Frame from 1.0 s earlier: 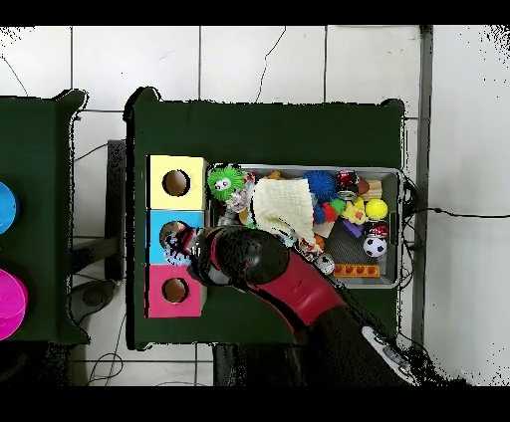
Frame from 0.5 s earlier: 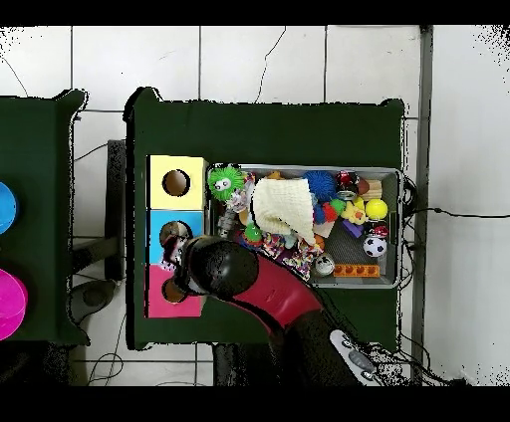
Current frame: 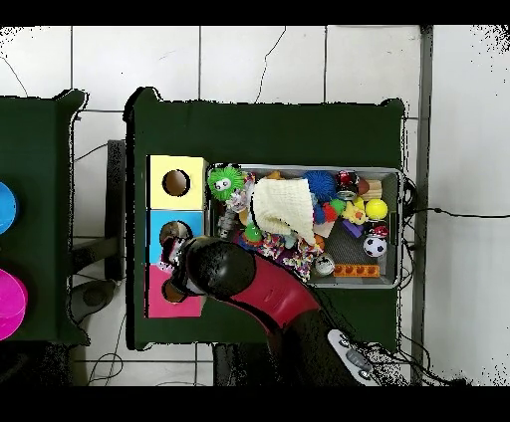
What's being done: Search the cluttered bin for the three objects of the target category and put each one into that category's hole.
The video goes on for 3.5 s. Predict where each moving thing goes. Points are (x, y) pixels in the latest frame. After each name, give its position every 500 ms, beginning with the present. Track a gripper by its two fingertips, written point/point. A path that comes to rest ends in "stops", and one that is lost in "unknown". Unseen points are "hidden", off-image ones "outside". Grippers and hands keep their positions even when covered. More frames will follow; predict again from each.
small blue-and-white patterned ball: (171, 261) (171, 260) (170, 252) (170, 244) (172, 237) (172, 236) hidden hidden
gripper: (181, 249)/(181, 249) (181, 250)/(181, 251) (180, 242)/(180, 242) (179, 232)/(182, 234) (170, 226)/(186, 231) (165, 236)/(183, 240) (192, 228)/(210, 230) (226, 206)/(245, 212)

